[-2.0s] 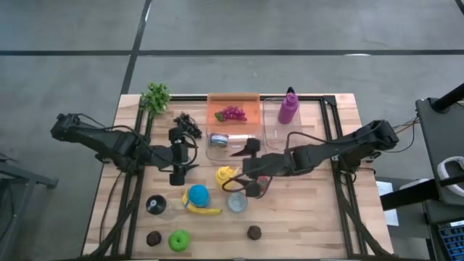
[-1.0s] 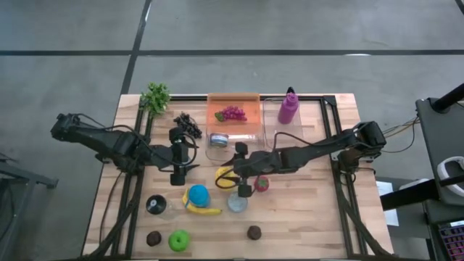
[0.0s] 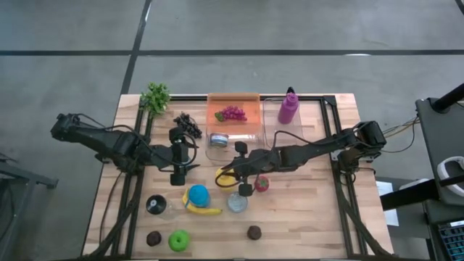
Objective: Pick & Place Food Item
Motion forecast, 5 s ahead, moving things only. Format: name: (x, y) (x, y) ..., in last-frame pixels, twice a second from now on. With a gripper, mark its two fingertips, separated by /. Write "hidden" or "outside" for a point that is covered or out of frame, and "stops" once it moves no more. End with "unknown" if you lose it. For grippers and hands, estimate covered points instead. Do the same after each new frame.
yellow bottle: (226, 180) (229, 174) (241, 154) (260, 123) (271, 109) (276, 106) (276, 108) (274, 112) stops
robot's right gripper: (222, 174)/(222, 171) (225, 170)/(225, 167) (241, 154)/(241, 151) (271, 109)/(273, 107) (279, 93)/(281, 92) (281, 93)/(283, 92) (281, 96)/(283, 95) (277, 100)/(279, 99) (272, 101)/(276, 99) (271, 100)/(278, 97) (272, 99)/(281, 94)

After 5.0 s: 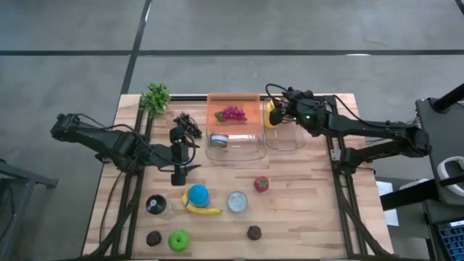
robot's right gripper: (272, 99)/(281, 94) (270, 112)/(277, 105) (262, 146)/(263, 143) (260, 170)/(260, 170) (259, 177)/(259, 177) (259, 179)/(259, 176) (259, 182)/(259, 172) (259, 183)/(259, 171) (259, 184)/(259, 169) (259, 185)/(260, 169) (263, 192)/(262, 179)

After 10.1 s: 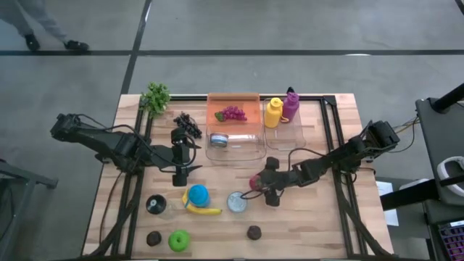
red strawberry: (257, 183) (254, 185) (251, 186) (245, 154) (239, 122) (245, 101) (244, 100) (245, 95) (244, 100) (243, 103) (242, 103)
robot's right gripper: (255, 190)/(256, 177) (254, 192)/(254, 180) (250, 192)/(251, 180) (241, 175)/(244, 162) (237, 128)/(243, 116) (242, 103)/(249, 94) (240, 104)/(247, 96) (240, 97)/(248, 90) (242, 101)/(249, 94) stops

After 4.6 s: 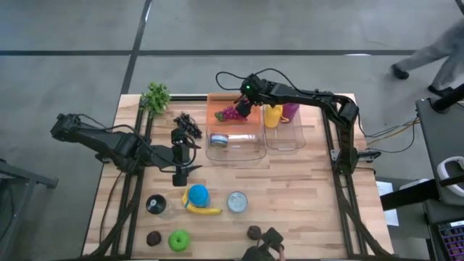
robot's left gripper: (201, 148)/(202, 165) (201, 148)/(202, 165) (201, 148)/(202, 165) (201, 148)/(202, 165) (201, 148)/(202, 165) (201, 148)/(202, 165) (201, 148)/(202, 165) (201, 148)/(202, 166) (201, 166)/(197, 183) (197, 181)/(189, 197) (201, 188)/(193, 202)
robot's right gripper: (241, 104)/(250, 95) (241, 104)/(251, 94) (239, 98)/(249, 87) (239, 105)/(247, 92) (241, 136)/(245, 125) (248, 179)/(248, 167) (249, 192)/(248, 181) stops

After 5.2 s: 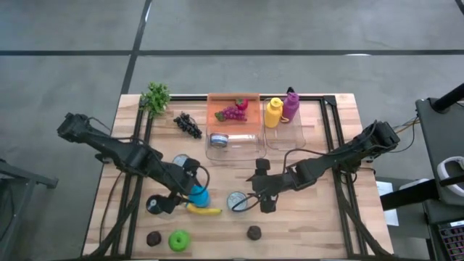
blue bottle: (199, 196) (199, 196) (199, 195) (199, 195) (199, 195) (199, 195) (207, 191) (214, 187) (227, 186) (242, 185) (250, 182)
robot's left gripper: (201, 188)/(193, 202) (201, 187)/(197, 194) (200, 188)/(197, 193) (199, 189)/(197, 194) (199, 190)/(197, 194) (199, 190)/(197, 194) (201, 189)/(199, 193) (207, 180)/(206, 183) (229, 178)/(227, 182) (246, 179)/(243, 182) (255, 173)/(253, 176)
robot's right gripper: (248, 194)/(247, 182) (247, 194)/(246, 182) (247, 194)/(247, 182) (248, 194)/(247, 182) (247, 194)/(246, 182) (247, 194)/(246, 182) (248, 194)/(247, 182) (254, 191)/(253, 179) (264, 187)/(264, 175) (273, 185)/(272, 173) (276, 183)/(275, 171)

